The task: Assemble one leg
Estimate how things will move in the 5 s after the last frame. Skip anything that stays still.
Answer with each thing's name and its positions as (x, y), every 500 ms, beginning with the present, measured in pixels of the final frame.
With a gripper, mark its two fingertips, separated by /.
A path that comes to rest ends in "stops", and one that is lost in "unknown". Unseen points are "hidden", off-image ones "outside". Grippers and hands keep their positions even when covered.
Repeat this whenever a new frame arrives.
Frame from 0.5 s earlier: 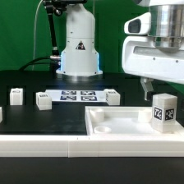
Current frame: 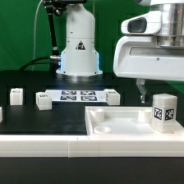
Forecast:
gripper: (150, 102)/outside (148, 104)/outside (149, 106)/(180, 103) (155, 105)/(174, 104) (156, 104)/(173, 105) (156, 104)/(172, 107) (154, 104)/(166, 108) (147, 102)/(178, 109) (146, 105)/(182, 107) (149, 107)/(182, 106) (148, 109)/(178, 107)

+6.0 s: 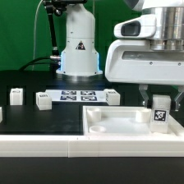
white tagged table leg: (160, 114) (162, 114) (163, 114) (165, 114) (165, 114) (165, 114) (165, 114) (162, 114) (159, 114) (156, 113) (155, 113)
white square tabletop: (129, 123) (131, 123) (133, 123) (133, 123) (133, 123) (133, 123) (133, 123) (130, 122) (127, 121) (124, 120) (123, 122)
gripper: (152, 108)/(169, 109) (154, 107)/(169, 110) (154, 106)/(166, 110) (147, 105)/(178, 112) (148, 106)/outside (151, 108)/outside (150, 109)/(180, 107) (158, 109)/(172, 108) (157, 108)/(173, 109) (147, 107)/(164, 110) (139, 105)/(168, 111)

